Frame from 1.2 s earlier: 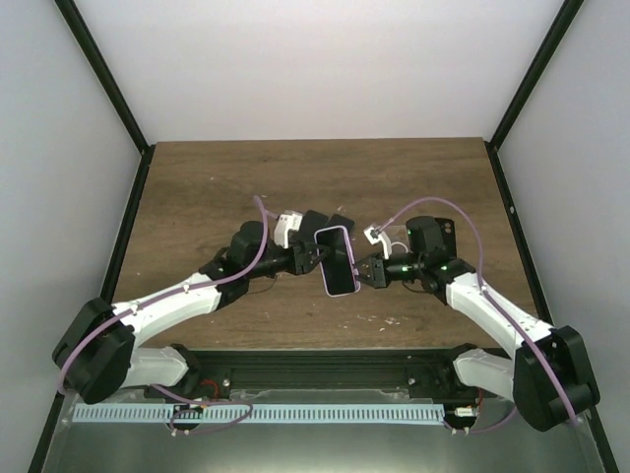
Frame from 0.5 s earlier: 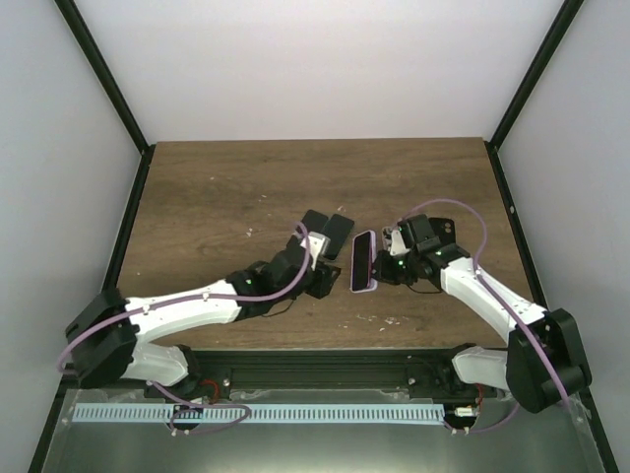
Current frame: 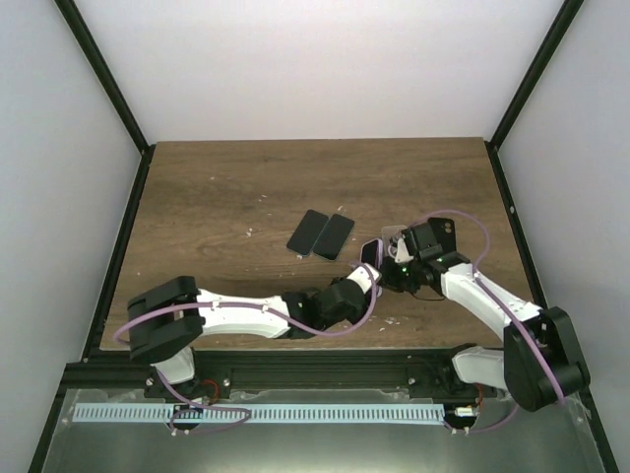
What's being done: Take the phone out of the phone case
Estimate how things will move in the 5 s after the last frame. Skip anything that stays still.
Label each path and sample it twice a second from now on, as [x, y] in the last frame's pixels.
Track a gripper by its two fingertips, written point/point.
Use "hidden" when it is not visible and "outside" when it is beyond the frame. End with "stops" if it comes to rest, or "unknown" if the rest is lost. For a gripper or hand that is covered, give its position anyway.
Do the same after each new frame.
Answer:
black-screened phone with purple edges: [370, 264] [369, 266] [367, 265] [367, 263] [367, 260] [347, 246] [326, 239] [309, 236] [298, 236] [274, 232] [272, 225]
lavender phone case: [371, 264] [370, 266] [369, 265] [370, 263] [374, 259] [374, 255] [382, 242] [387, 230] [384, 222] [378, 243] [379, 251]
robot's left gripper: [363, 284]/[375, 294] [362, 285]/[371, 293] [366, 285]/[374, 291] [365, 280]/[368, 283] [363, 275]/[365, 277] [343, 258]/[345, 259] [316, 258]/[318, 259] [299, 255]/[300, 255] [289, 256]/[291, 257] [274, 252]/[276, 253] [274, 239]/[276, 239]
robot's right gripper: [373, 279]/[376, 280] [372, 281]/[375, 281] [372, 280]/[374, 281] [370, 275]/[373, 276] [370, 270]/[372, 271] [377, 266]/[379, 266] [381, 246]/[384, 246] [410, 237]/[413, 238] [399, 229]/[401, 230] [382, 250]/[385, 251] [392, 238]/[408, 238]

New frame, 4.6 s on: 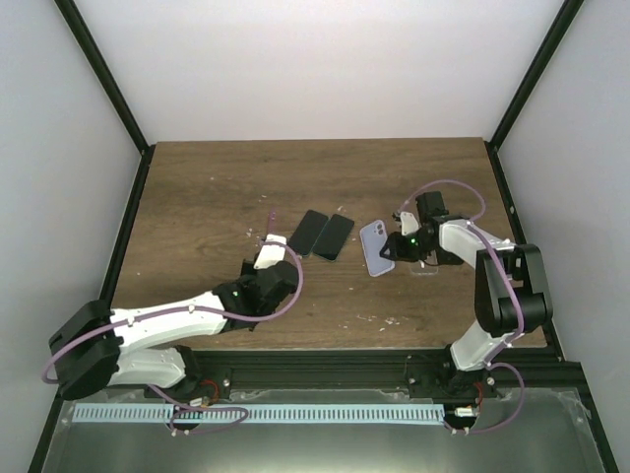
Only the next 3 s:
robot's left gripper: [268, 250]/[270, 250] [277, 236]/[279, 236] [273, 242]/[274, 243] [269, 252]/[272, 255] [268, 250]/[285, 261] [278, 240]/[305, 250] [260, 215]/[293, 225]
robot's right gripper: [381, 254]/[390, 255] [389, 238]/[405, 236] [382, 241]/[395, 231] [382, 241]/[395, 231] [384, 239]/[399, 229] [391, 229]/[410, 217] [407, 206]/[438, 196]

